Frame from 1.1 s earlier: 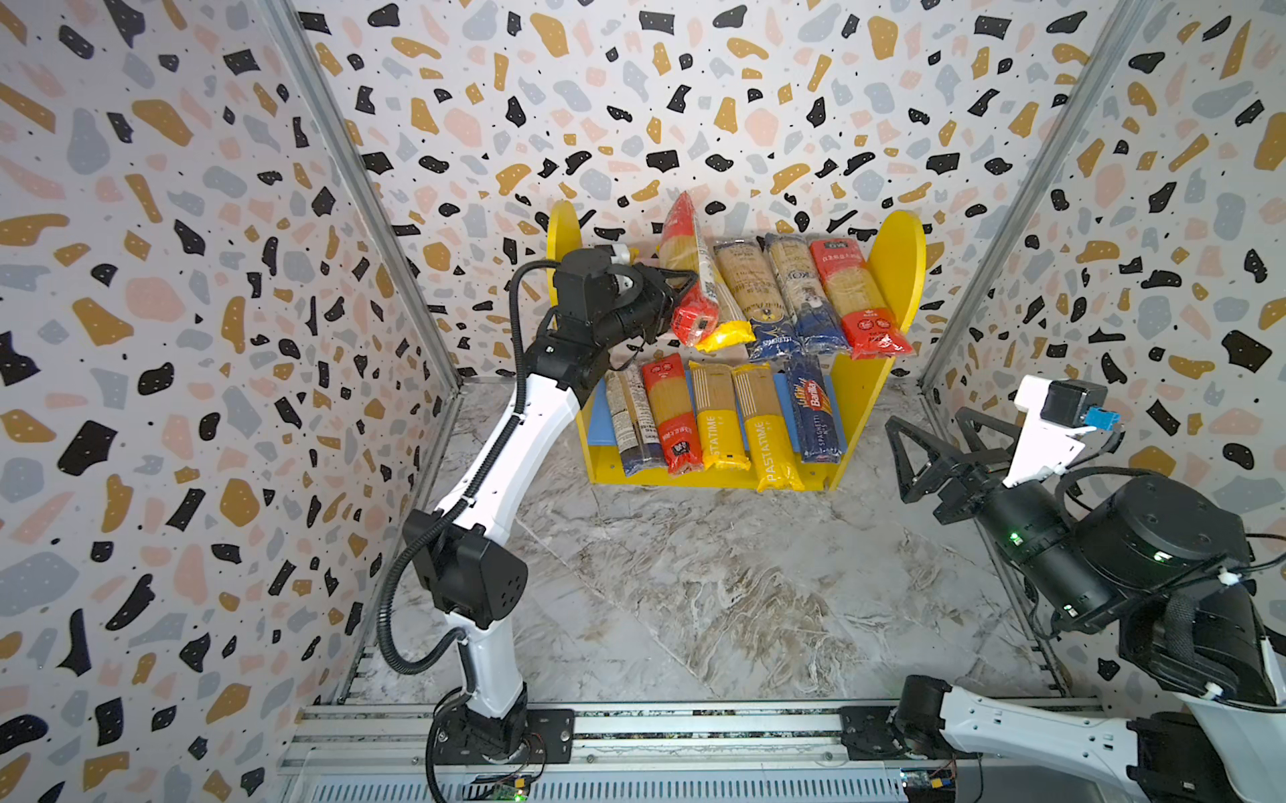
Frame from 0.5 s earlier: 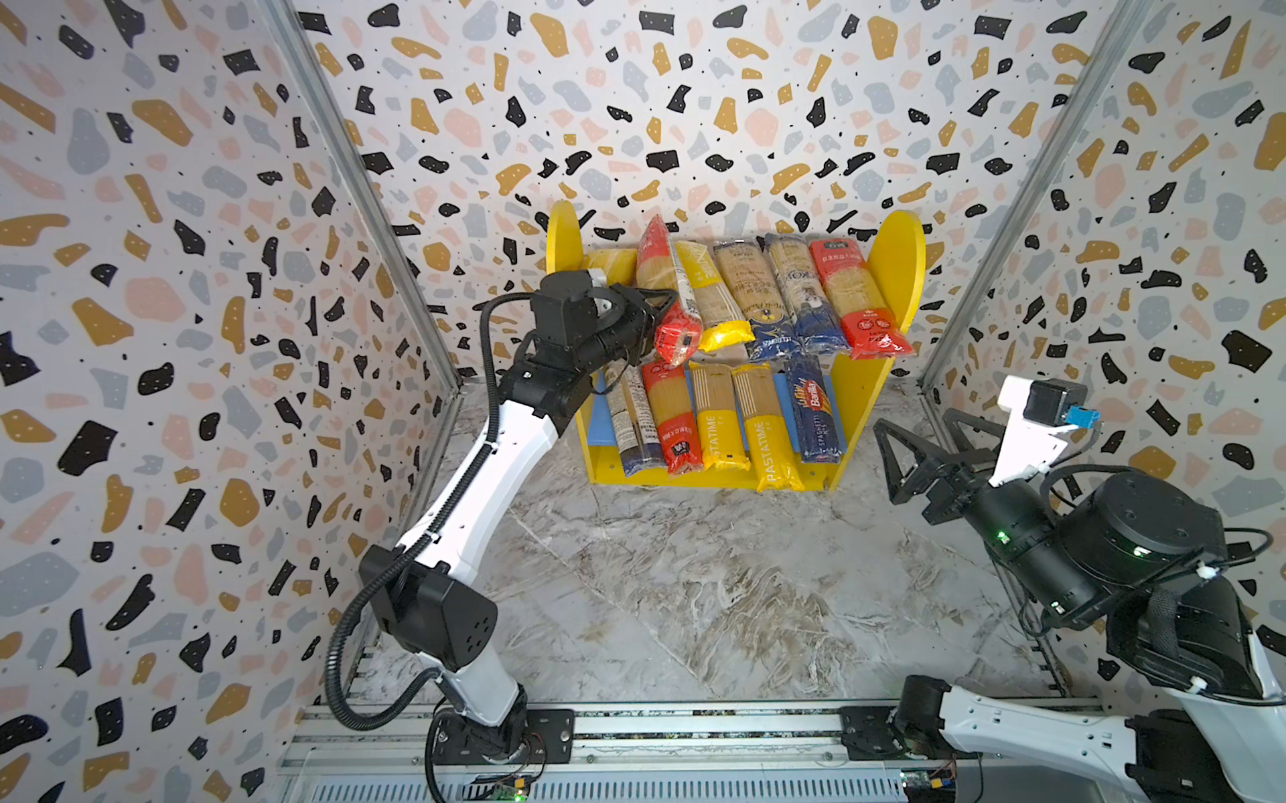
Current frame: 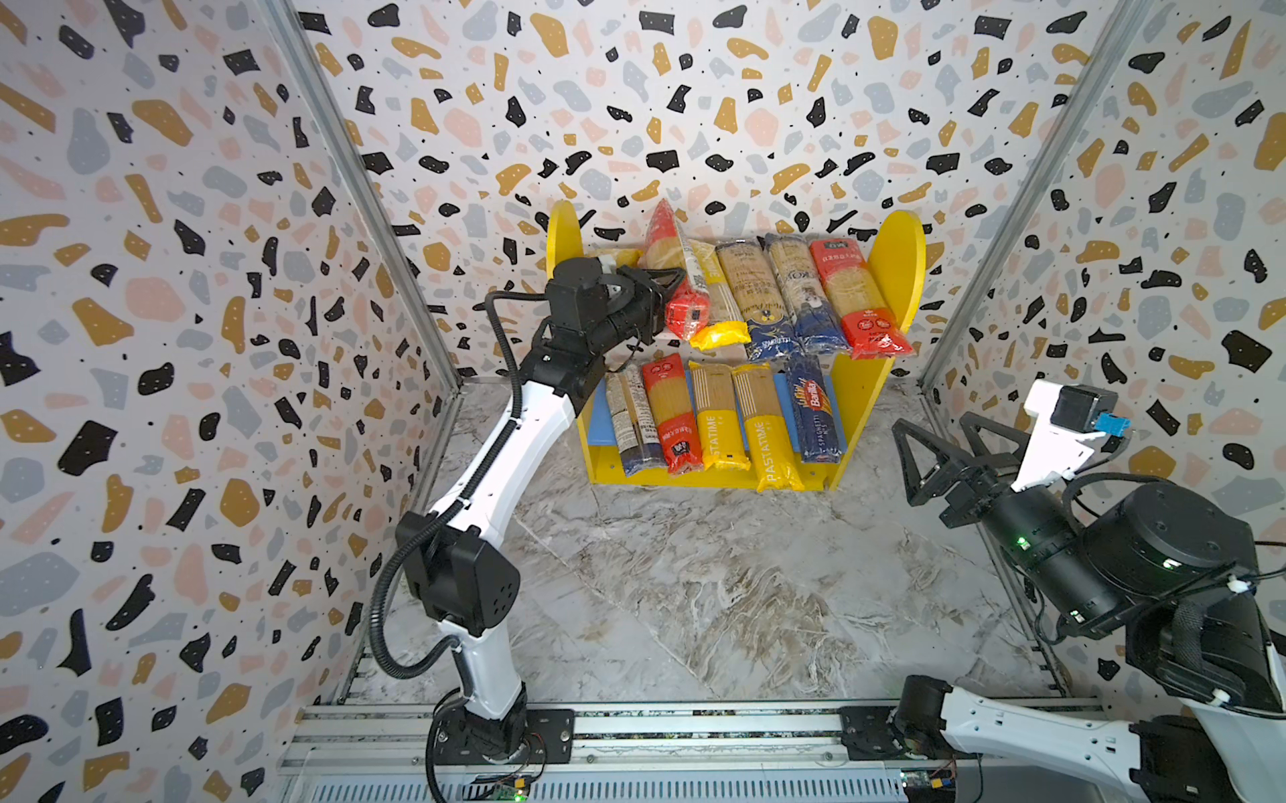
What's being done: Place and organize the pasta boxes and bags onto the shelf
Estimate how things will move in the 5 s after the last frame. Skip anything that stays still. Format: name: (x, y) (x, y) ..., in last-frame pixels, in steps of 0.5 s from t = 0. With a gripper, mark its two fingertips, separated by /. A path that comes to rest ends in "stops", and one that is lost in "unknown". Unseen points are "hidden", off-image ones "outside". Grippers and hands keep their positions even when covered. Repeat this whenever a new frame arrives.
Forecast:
red spaghetti bag: (673, 271) (689, 267) (675, 287) (653, 293) stops
robot's left gripper: (687, 285)/(688, 274) (700, 278)/(700, 267) (680, 297)/(684, 287) (658, 307)/(665, 299) (638, 281)/(663, 256) (662, 282)/(684, 264) (688, 333)/(710, 325) (660, 328)/(682, 319) (574, 343)/(630, 339) (515, 490)/(575, 482) (489, 507)/(547, 489)
robot's right gripper: (888, 422)/(948, 417) (878, 425)/(939, 421) (867, 428)/(928, 423) (862, 432)/(923, 424) (833, 433)/(896, 423) (831, 433)/(894, 423) (833, 433)/(893, 425) (837, 434)/(896, 426) (829, 437)/(890, 429) (809, 493)/(869, 492) (837, 518)/(890, 530)

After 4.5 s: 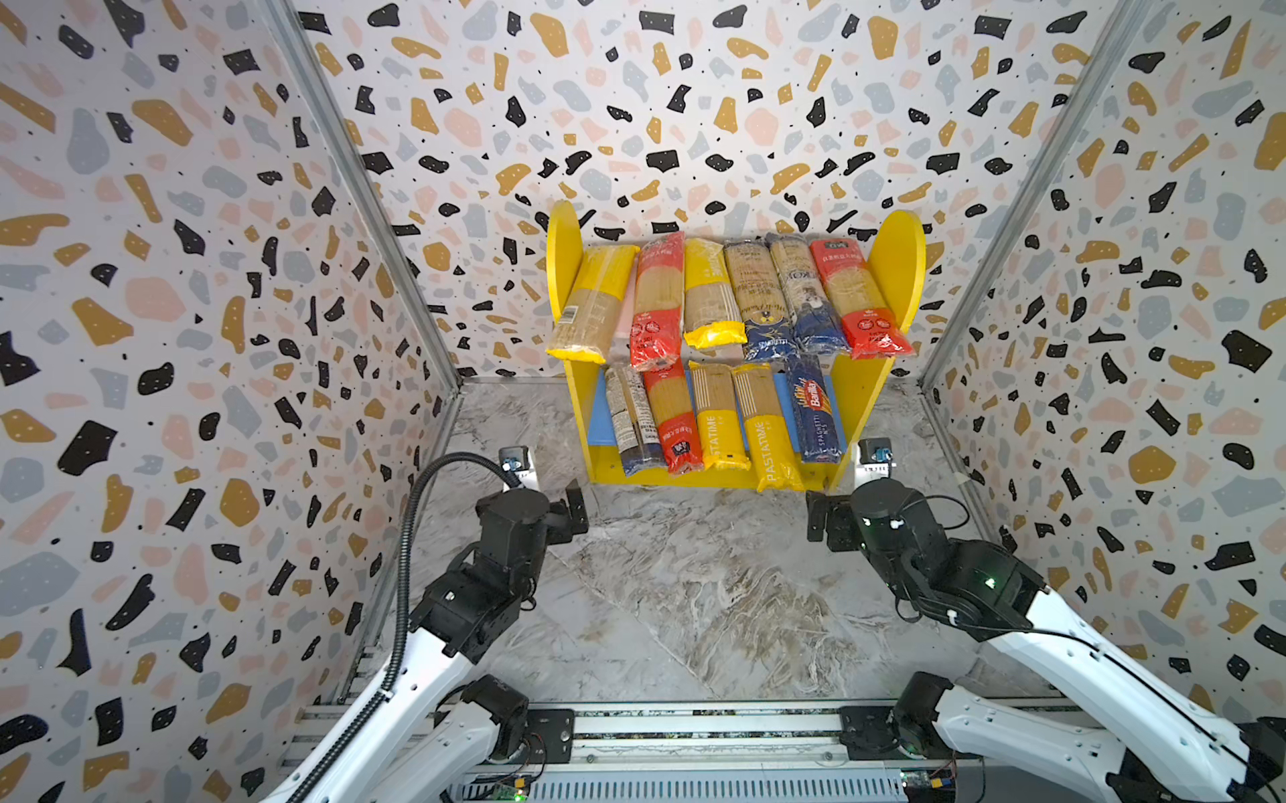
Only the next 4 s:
robot's left gripper: (515, 490)/(575, 482) (489, 507)/(547, 489) (485, 530)/(540, 509) (471, 536)/(524, 516) (476, 518)/(528, 500) stops
robot's right gripper: (809, 493)/(869, 492) (837, 518)/(890, 530) (841, 525)/(893, 536) (860, 507)/(912, 520) (854, 493)/(905, 502) (848, 490)/(898, 495) stops

